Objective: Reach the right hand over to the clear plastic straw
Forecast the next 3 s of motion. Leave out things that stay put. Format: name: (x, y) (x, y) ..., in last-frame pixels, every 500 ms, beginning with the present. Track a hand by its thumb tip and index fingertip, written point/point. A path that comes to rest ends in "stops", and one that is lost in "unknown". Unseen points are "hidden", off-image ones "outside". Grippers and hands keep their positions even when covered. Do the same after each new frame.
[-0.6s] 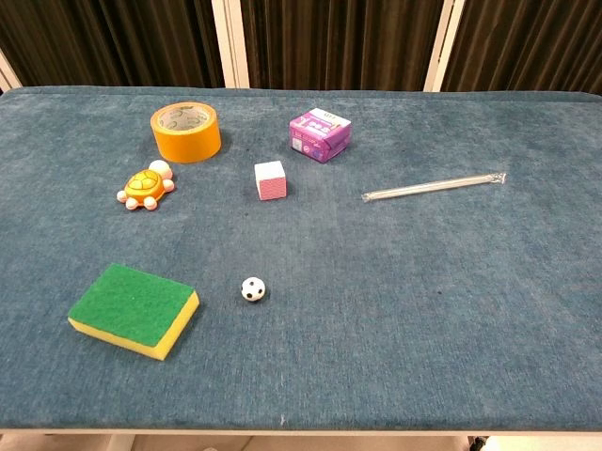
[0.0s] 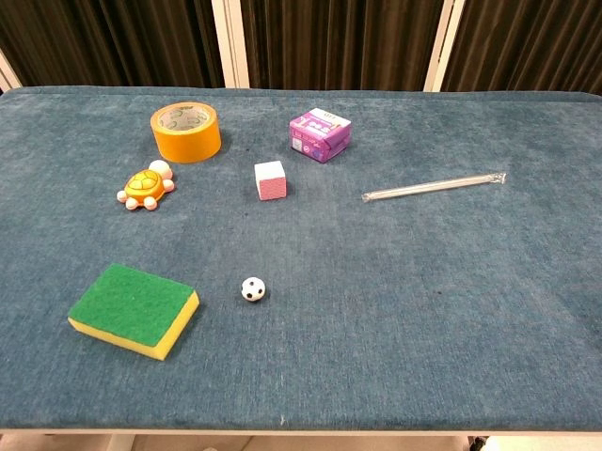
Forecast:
clear plastic straw: (435, 187) (435, 187) (435, 187) (435, 187) (434, 186) (429, 175) (416, 150)
right robot hand: outside (590, 192)/(544, 134) (497, 190)/(463, 156) (468, 194)/(448, 170) (453, 194)/(442, 179) (441, 181)/(438, 174) (427, 156)/(424, 148)

